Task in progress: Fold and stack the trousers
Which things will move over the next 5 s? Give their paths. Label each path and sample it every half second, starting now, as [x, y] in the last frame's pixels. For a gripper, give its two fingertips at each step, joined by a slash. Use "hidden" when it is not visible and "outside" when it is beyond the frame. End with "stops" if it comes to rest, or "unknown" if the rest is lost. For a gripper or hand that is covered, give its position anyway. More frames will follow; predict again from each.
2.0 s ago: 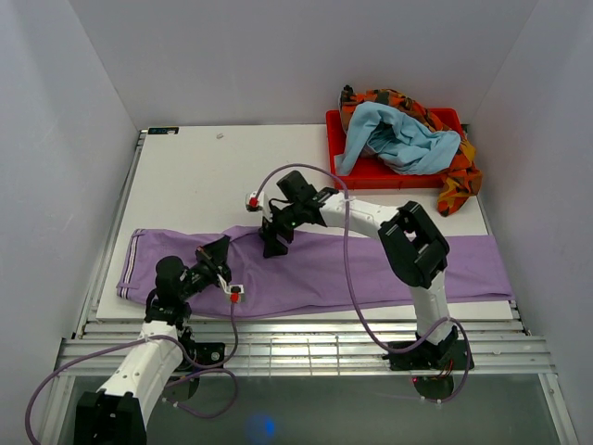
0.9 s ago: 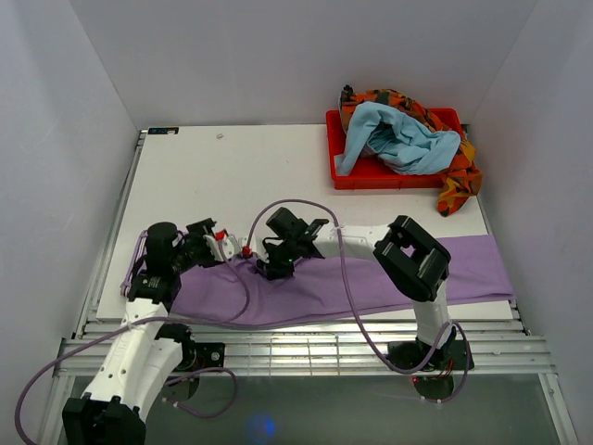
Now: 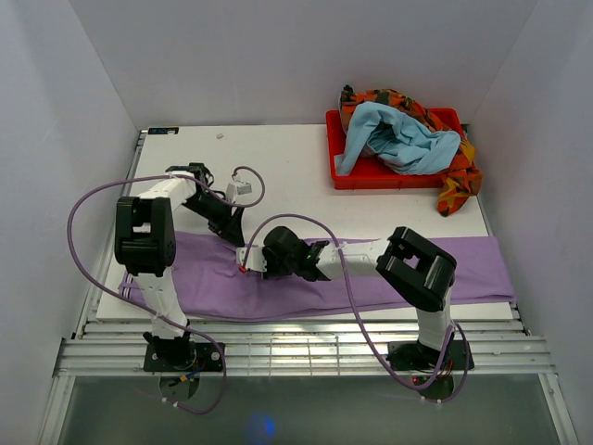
purple trousers: [306, 274] [306, 275] [306, 274] [308, 274] [308, 272] [309, 266] [308, 264] [308, 259] [306, 248] [298, 243] [300, 244]
robot's left gripper: [238, 240]/[244, 245] [238, 236]/[238, 236] [231, 221]/[233, 223] [202, 185]/[219, 196] [189, 261]/[204, 265] [170, 228]/[188, 235] [181, 231]/[196, 238] [174, 243]/[191, 244] [154, 233]/[172, 232] [145, 233]/[164, 232] [145, 233]/[164, 232]
robot's right gripper: [272, 261]/[272, 261] [283, 267]/[283, 253] [294, 279]/[294, 275] [310, 278]/[312, 265] [335, 267]/[340, 256] [346, 263]/[353, 249] [426, 249]/[434, 243] [441, 277]/[446, 274] [436, 242]/[455, 233] [472, 252]/[491, 251] [465, 250]/[477, 251]

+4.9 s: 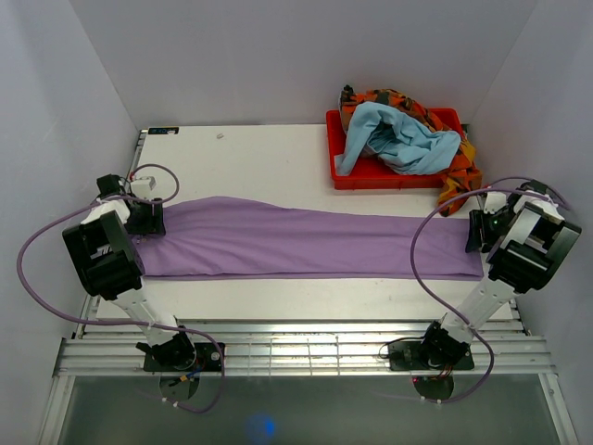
purple trousers: [298, 243] [309, 247] [310, 249] [289, 247] [278, 247] [271, 247] [268, 247] stops
robot's left gripper: [145, 233]/[164, 232] [148, 234]/[169, 234] [149, 226]/[175, 230] [166, 252]/[189, 255] [166, 253]/[190, 256] [166, 253]/[190, 256] [166, 252]/[190, 255] [166, 251]/[189, 254] [169, 244]/[192, 248] [236, 219]/[250, 227] [259, 213]/[276, 218]
robot's right gripper: [466, 251]/[481, 252] [472, 255]/[472, 255] [503, 245]/[504, 245] [395, 213]/[395, 213] [332, 220]/[332, 220] [306, 229]/[306, 229] [293, 232]/[293, 231] [281, 236]/[281, 236] [283, 233]/[293, 228] [366, 222]/[368, 220] [368, 244]/[371, 243]

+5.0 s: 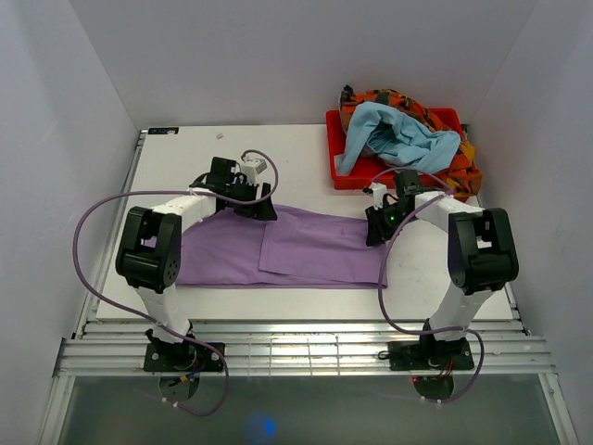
robot's left gripper: [260, 213]/[277, 217] [273, 213]/[275, 213] [273, 209]/[273, 209] [261, 221]/[263, 221] [287, 221]/[294, 233] [295, 254]/[302, 266] [295, 254]/[301, 266] [295, 256]/[300, 264] [297, 260]/[297, 260] [294, 258]/[298, 267] [213, 200]/[226, 202]
robot's right gripper: [368, 244]/[371, 243] [374, 239]/[379, 236] [377, 260]/[380, 259] [374, 262]/[379, 259] [382, 214]/[387, 208] [383, 223]/[387, 218] [382, 235]/[386, 229] [382, 233]/[382, 233] [383, 218]/[383, 218] [393, 222]/[406, 217] [377, 244]/[383, 244]

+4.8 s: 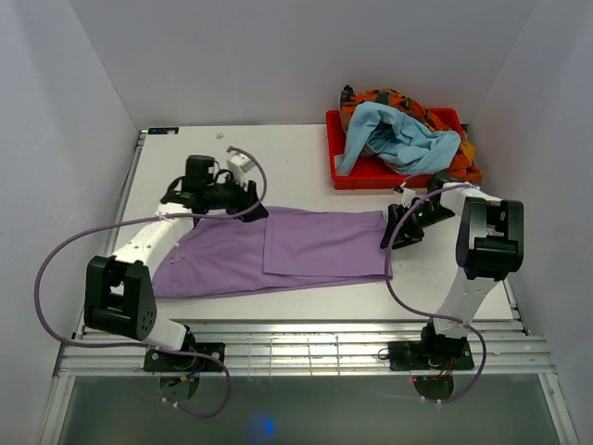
purple trousers: [266, 252] [283, 249] [329, 240] [318, 243] [307, 246] [299, 250] [294, 250] stops
robot's left gripper: [260, 208]/[270, 215] [151, 223]/[166, 219] [166, 252]/[182, 249] [211, 262]/[220, 259] [226, 255]/[226, 255] [233, 252]/[233, 252] [236, 250]/[236, 250] [226, 246]/[231, 240] [203, 225]/[216, 224] [228, 255]/[242, 260] [224, 237]/[226, 266]
robot's right gripper: [380, 247]/[392, 247] [389, 242]/[389, 242] [441, 207]/[441, 207] [363, 203]/[363, 203] [305, 210]/[305, 210] [259, 227]/[259, 227] [237, 242]/[238, 242] [230, 242]/[237, 242] [307, 201]/[314, 196] [348, 248]/[354, 243] [354, 253]/[360, 248]

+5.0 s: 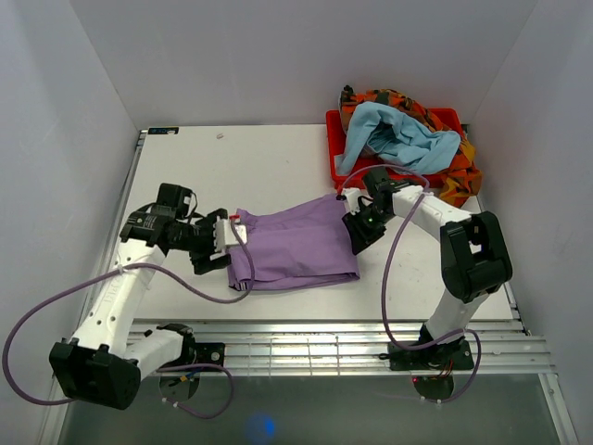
robot's left gripper: [224, 237]/[226, 266] [253, 260]/[242, 283] [247, 277]/[247, 277] [243, 292]/[240, 297] [240, 232]/[243, 253] [234, 228]/[237, 234] [231, 236]/[235, 243] [232, 243]/[232, 243] [223, 225]/[223, 225] [224, 222]/[226, 224] [236, 232]/[239, 237]
robot's right gripper: [354, 253]/[360, 248] [347, 245]/[353, 241] [345, 251]/[350, 248] [351, 253]/[357, 249] [347, 250]/[355, 241] [339, 271]/[344, 263] [339, 272]/[343, 266] [340, 272]/[344, 266] [343, 271]/[346, 266] [342, 273]/[348, 262] [322, 214]/[326, 208]

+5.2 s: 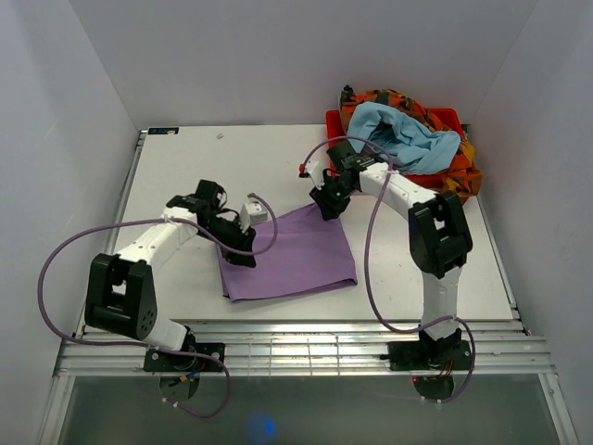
purple trousers: [287, 255] [288, 255] [288, 255] [288, 254] [288, 255] [287, 253] [283, 249] [276, 246] [275, 248] [275, 248] [272, 243]
robot's left gripper: [254, 258]/[256, 264] [254, 278]/[256, 284] [251, 281]/[252, 287] [251, 281]/[252, 287] [251, 281]/[252, 287] [251, 281]/[251, 285] [248, 278]/[249, 283] [218, 255]/[226, 263] [199, 233]/[210, 238] [210, 266]/[215, 269] [203, 268]/[207, 269]
robot's right gripper: [324, 219]/[328, 213] [328, 218]/[332, 209] [330, 221]/[333, 210] [325, 214]/[328, 203] [326, 219]/[326, 214] [328, 207]/[328, 207] [325, 201]/[331, 187] [323, 220]/[332, 204] [326, 266]/[336, 255] [324, 257]/[333, 245] [322, 265]/[331, 257]

